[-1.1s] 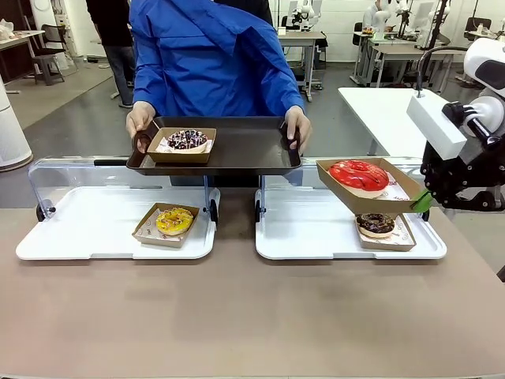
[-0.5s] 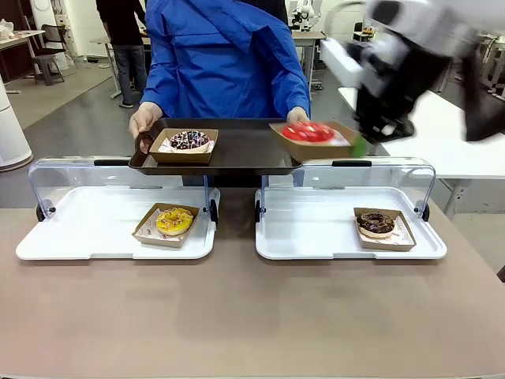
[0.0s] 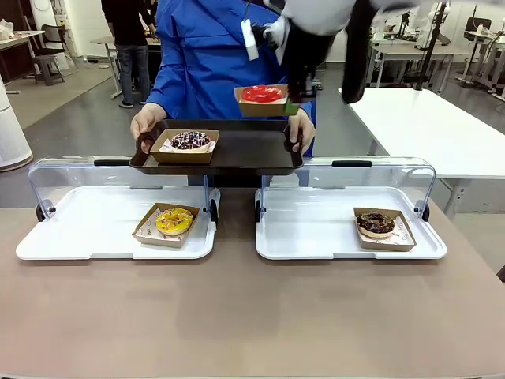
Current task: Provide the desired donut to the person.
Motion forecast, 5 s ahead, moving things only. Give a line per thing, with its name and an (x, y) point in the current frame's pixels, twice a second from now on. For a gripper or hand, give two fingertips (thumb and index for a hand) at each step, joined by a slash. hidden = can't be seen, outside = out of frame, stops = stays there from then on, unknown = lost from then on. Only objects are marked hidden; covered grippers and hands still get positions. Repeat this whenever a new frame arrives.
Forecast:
red glazed donut in cardboard box: (264, 100) (248, 123) (250, 136) (251, 142) (251, 142) (251, 140) (250, 135) (252, 129) (274, 118) (325, 107) (364, 110)
sprinkled chocolate donut in cardboard box: (185, 146) (185, 146) (185, 146) (185, 146) (185, 146) (186, 143) (188, 137) (192, 129) (225, 123) (303, 119) (376, 124)
dark serving tray: (217, 148) (217, 148) (217, 148) (217, 148) (217, 148) (217, 145) (218, 139) (223, 132) (250, 123) (313, 117) (370, 120)
hand on the left: (144, 131)/(147, 151) (145, 131)/(146, 148) (145, 131)/(146, 150) (145, 131)/(146, 149) (145, 131)/(147, 151) (146, 128)/(148, 148) (149, 122)/(151, 140) (155, 114)/(157, 132) (187, 112)/(191, 128) (271, 114)/(280, 127) (363, 113)/(371, 134)
hand on the right: (293, 141)/(295, 150) (294, 142)/(295, 150) (294, 142)/(295, 150) (294, 142)/(295, 150) (294, 142)/(295, 150) (293, 140)/(295, 148) (293, 135)/(295, 144) (293, 127)/(295, 138) (306, 110)/(309, 119) (339, 96)/(344, 99) (358, 98)/(363, 101)
robot's right gripper: (290, 111)/(291, 111) (271, 134)/(271, 135) (273, 146)/(273, 147) (270, 139)/(275, 158) (270, 136)/(274, 157) (269, 133)/(275, 157) (270, 130)/(275, 155) (269, 132)/(274, 156) (272, 118)/(271, 141) (372, 100)/(365, 124) (420, 126)/(413, 151)

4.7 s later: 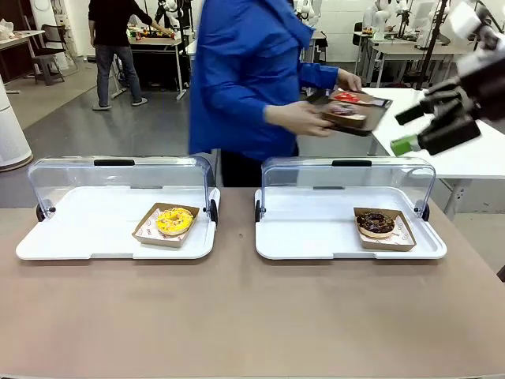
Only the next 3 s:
red glazed donut in cardboard box: (350, 101) (374, 116) hidden hidden (422, 134) stops
sprinkled chocolate donut in cardboard box: (346, 114) (396, 130) hidden hidden hidden hidden hidden
dark serving tray: (346, 111) (387, 126) (410, 138) (436, 144) stops
hand on the left: (321, 111)/(332, 124) (391, 115)/(398, 141) (432, 129)/(432, 148) (446, 146)/(457, 161) (424, 136)/(427, 155) (383, 125)/(394, 137) (380, 121)/(394, 132)
hand on the right: (353, 90)/(357, 93) (362, 103)/(367, 106) outside outside (393, 121)/(401, 121) stops
robot's right gripper: (397, 123)/(392, 150) (430, 124)/(421, 148) (435, 129)/(424, 149) stops

